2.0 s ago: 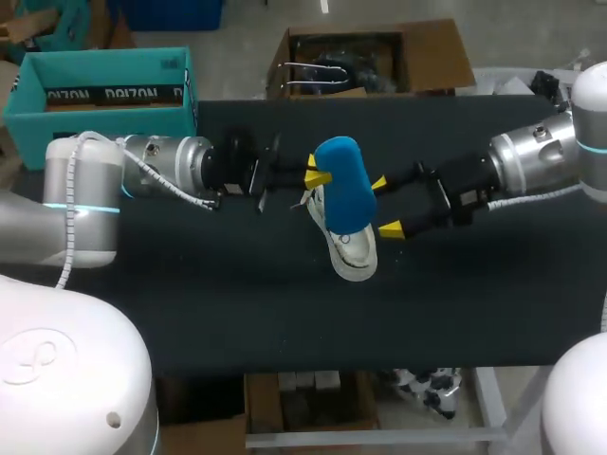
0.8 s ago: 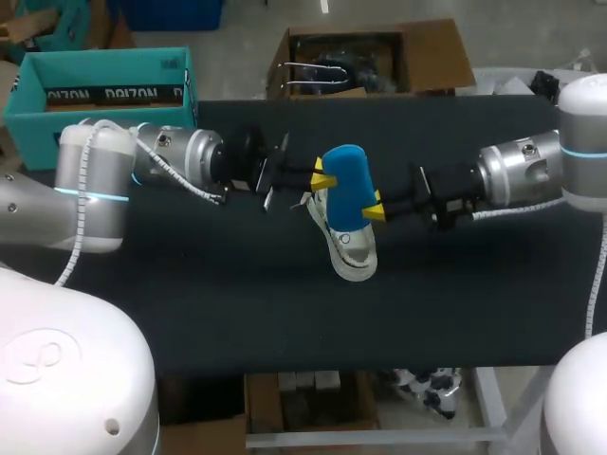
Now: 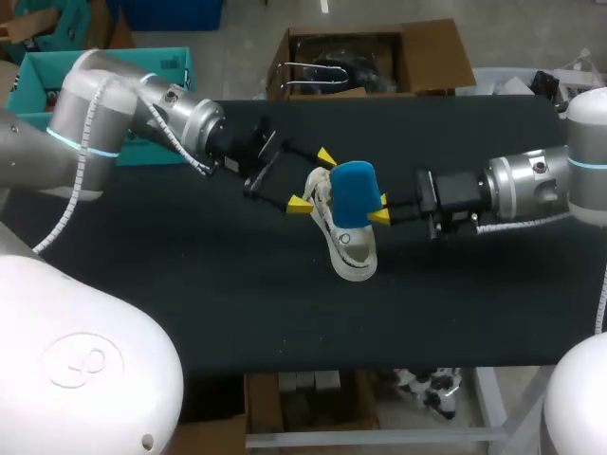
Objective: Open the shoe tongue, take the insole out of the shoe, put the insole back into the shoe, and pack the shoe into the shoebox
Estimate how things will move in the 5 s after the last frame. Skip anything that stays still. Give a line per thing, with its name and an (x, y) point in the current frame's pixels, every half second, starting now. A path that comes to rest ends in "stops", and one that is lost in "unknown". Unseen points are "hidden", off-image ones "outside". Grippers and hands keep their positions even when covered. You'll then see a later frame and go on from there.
blue and white insole: (355, 195) (354, 200) (354, 206) (357, 213) (359, 230) (361, 237) (362, 239) (361, 235) (360, 228) (358, 221) (357, 215)
robot's left gripper: (317, 181) (315, 173) (332, 193) (324, 189) (301, 169) (312, 173) (313, 172) (313, 172) (313, 172) (314, 168) (319, 189)
robot's right gripper: (375, 214) (375, 221) (375, 221) (374, 229) (376, 243) (374, 253) (376, 252) (377, 253) (376, 249) (373, 236) (373, 228)

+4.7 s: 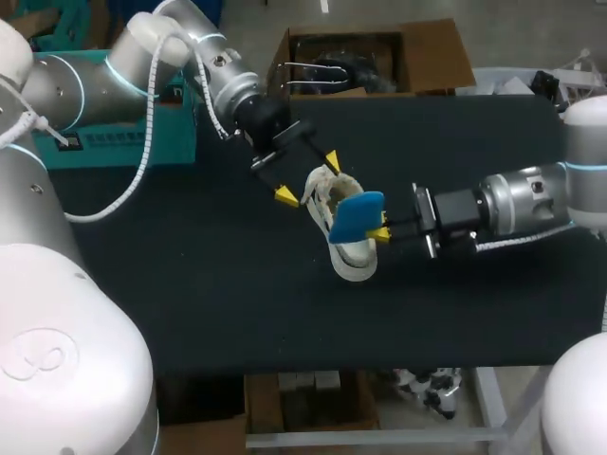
blue and white insole: (358, 218) (356, 212) (355, 207) (355, 207) (355, 215) (354, 219) (352, 222) (351, 225) stops
robot's left gripper: (314, 179) (321, 189) (328, 207) (338, 212) (337, 215) (336, 207) stops
robot's right gripper: (373, 233) (376, 224) (375, 220) (373, 222) (373, 222) (374, 226) (367, 223) (362, 229) stops

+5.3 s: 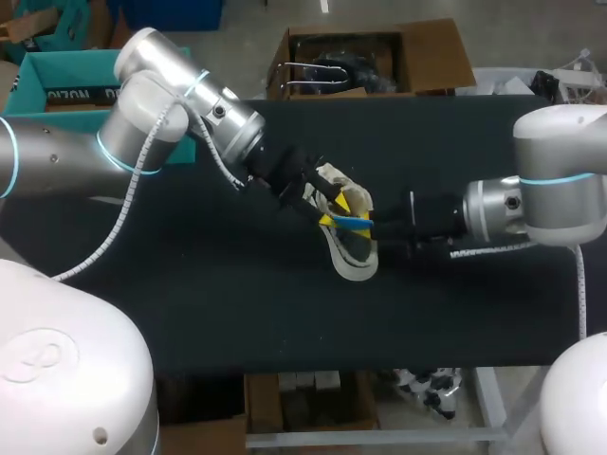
robot's right gripper: (360, 230) (366, 231) (369, 228) (368, 227) (367, 230) (369, 232) (369, 232) (371, 231) (366, 226) (372, 226) (373, 228)

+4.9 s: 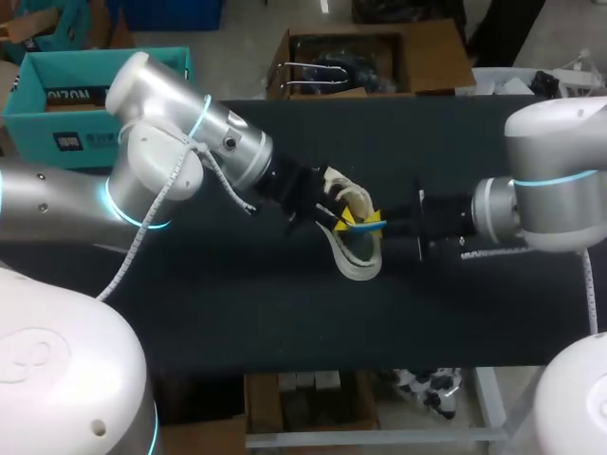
robot's left gripper: (348, 220) (347, 221) (340, 220) (341, 219) (338, 217) (341, 218) (346, 221) (347, 222) (346, 220) (336, 216) (321, 206)
robot's right gripper: (374, 227) (372, 227) (373, 227) (371, 229) (368, 228) (371, 229) (373, 228) (375, 231) (374, 230) (371, 235) (370, 246)

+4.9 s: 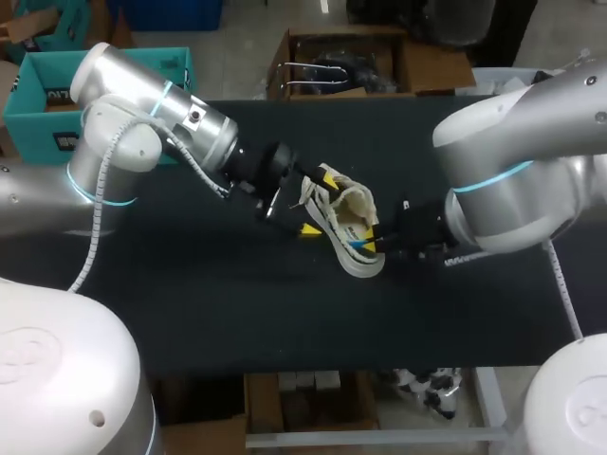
robot's left gripper: (323, 207) (319, 199) (304, 195) (283, 188) (276, 188) (277, 201) (287, 200) (295, 213) (309, 213) (321, 213) (325, 208)
robot's right gripper: (370, 244) (374, 250) (365, 237) (355, 242) (357, 251) (374, 231) (399, 220) (424, 214) (436, 211) (451, 204) (448, 208)

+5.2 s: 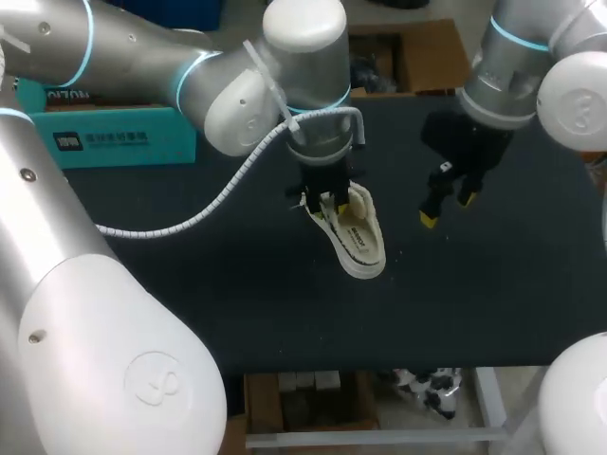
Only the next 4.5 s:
blue and white insole: (348, 228) (336, 223) (324, 218) (312, 213) (268, 156) (195, 86) (124, 60) (93, 65) hidden hidden
white and black sneaker: (344, 222) (334, 216) (324, 210) (314, 205) (273, 149) (202, 77) (130, 51) (99, 67) (104, 90) (107, 108)
robot's left gripper: (327, 208) (330, 204) (320, 193) (304, 184) (266, 123) (183, 35) (106, 10) (71, 39) (88, 74) (97, 89)
robot's right gripper: (449, 208) (449, 208) (450, 199) (462, 193) stops

